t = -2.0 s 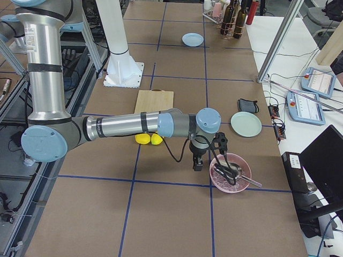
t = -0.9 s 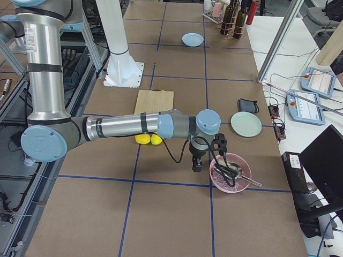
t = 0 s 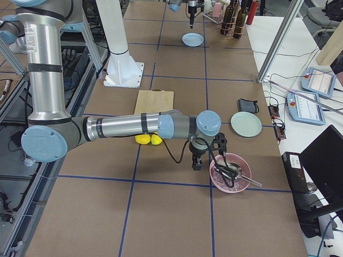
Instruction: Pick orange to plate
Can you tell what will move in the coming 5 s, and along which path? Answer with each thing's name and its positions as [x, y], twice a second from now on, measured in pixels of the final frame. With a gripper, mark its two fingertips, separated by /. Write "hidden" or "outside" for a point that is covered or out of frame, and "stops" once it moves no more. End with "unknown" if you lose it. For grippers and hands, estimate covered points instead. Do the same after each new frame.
light blue plate: [193, 40] [193, 40] [193, 40] [193, 40] [193, 51] [194, 62] [192, 67] [190, 73] [189, 75] stops
left gripper: [191, 29]/[191, 27] [192, 30]/[192, 29] [192, 33]/[192, 32] [193, 37]/[193, 36] [193, 47]/[193, 46] [193, 57]/[193, 56] [191, 62]/[191, 61] [189, 67]/[189, 66] [190, 66]/[190, 64] [193, 61]/[193, 60] [194, 60]/[194, 58]
right gripper: [197, 170]/[197, 165] [197, 170]/[197, 165] [197, 169]/[197, 164] [197, 169]/[197, 164] [199, 167]/[199, 162] [202, 165]/[201, 160] [202, 164]/[201, 160] [202, 164]/[201, 159] [201, 153]/[201, 149] [201, 139]/[201, 135] [199, 132]/[199, 127]

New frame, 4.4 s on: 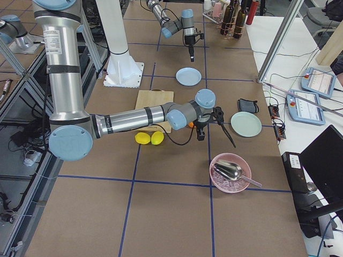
orange: [194, 122] [194, 122] [194, 122] [194, 122] [194, 122] [194, 122] [195, 115] [198, 99] [194, 91] [191, 83] [188, 76]
left gripper: [192, 62]/[192, 60] [194, 60]/[194, 58] [195, 58]/[195, 57] [195, 57]/[195, 55] [196, 55]/[196, 54] [195, 51]/[195, 49] [194, 44]/[194, 42] [195, 33]/[195, 32] [194, 29]/[194, 27] [194, 24]/[194, 23] [193, 20]/[194, 18]
right gripper: [201, 141]/[202, 137] [199, 134]/[200, 129] [197, 126]/[198, 121] [195, 125]/[196, 119] [194, 127]/[195, 120] [193, 127]/[195, 120] [193, 121]/[196, 114] [195, 105]/[199, 98] [191, 96]/[197, 90] [187, 88]/[195, 83] [184, 80]/[193, 75]

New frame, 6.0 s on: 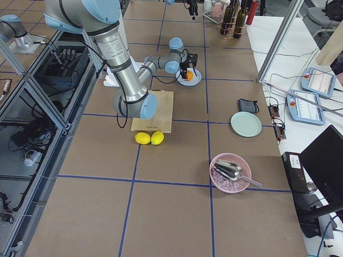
right gripper: [184, 79]/[195, 73] [193, 102]/[197, 98] [196, 123]/[198, 119] [196, 139]/[198, 136] [195, 156]/[198, 153] [195, 164]/[198, 160] [196, 165]/[199, 162] [196, 164]/[199, 161] stops

